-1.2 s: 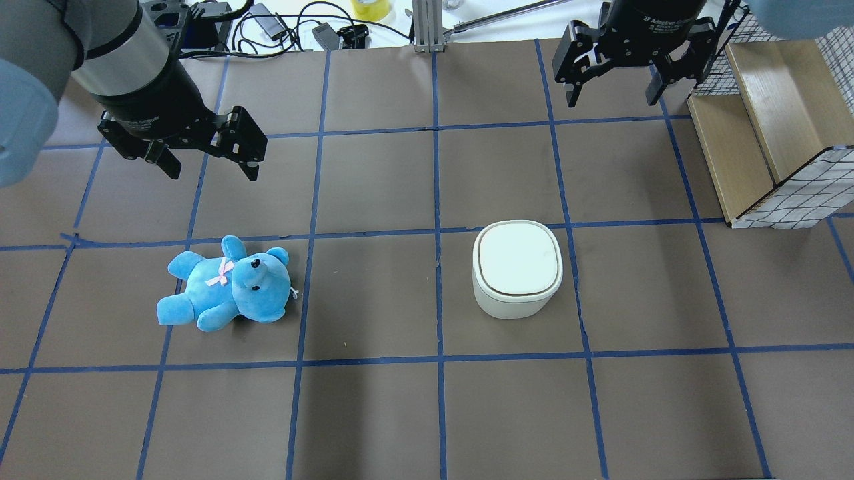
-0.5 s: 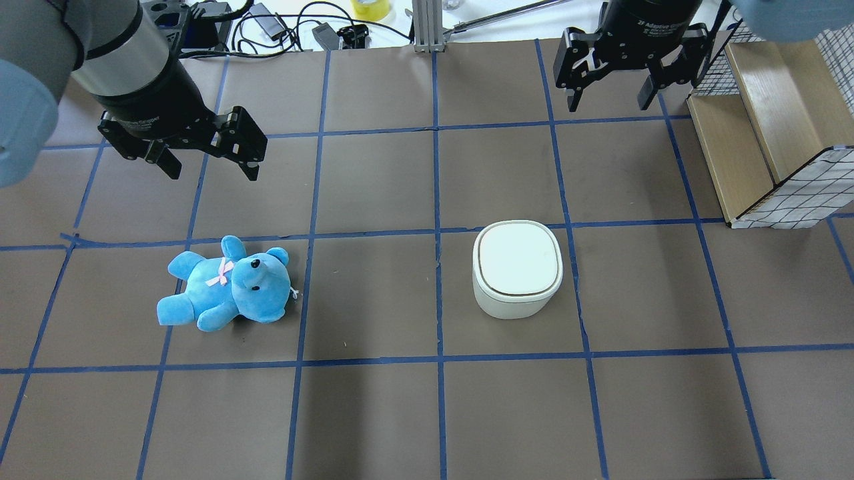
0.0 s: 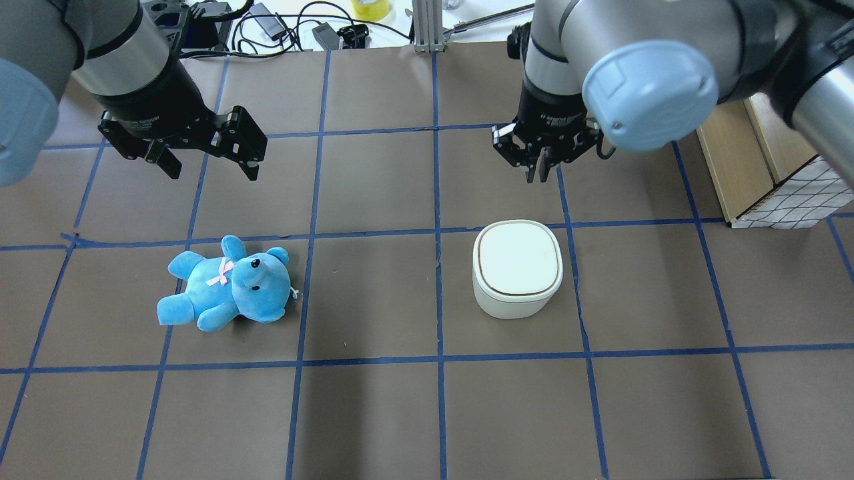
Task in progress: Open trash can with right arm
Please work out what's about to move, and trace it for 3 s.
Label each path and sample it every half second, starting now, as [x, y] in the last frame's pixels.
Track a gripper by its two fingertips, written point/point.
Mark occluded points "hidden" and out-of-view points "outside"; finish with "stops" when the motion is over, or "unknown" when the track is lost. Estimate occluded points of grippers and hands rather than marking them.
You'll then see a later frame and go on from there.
white trash can lid: [518, 257] [518, 257] [518, 257] [514, 255] [503, 247] stops
robot's right gripper: [529, 181]/[545, 180] [534, 247]/[534, 247] [534, 268]/[534, 268] [534, 251]/[542, 251] [538, 176]/[603, 173] [572, 124]/[648, 122] [572, 123]/[648, 120]

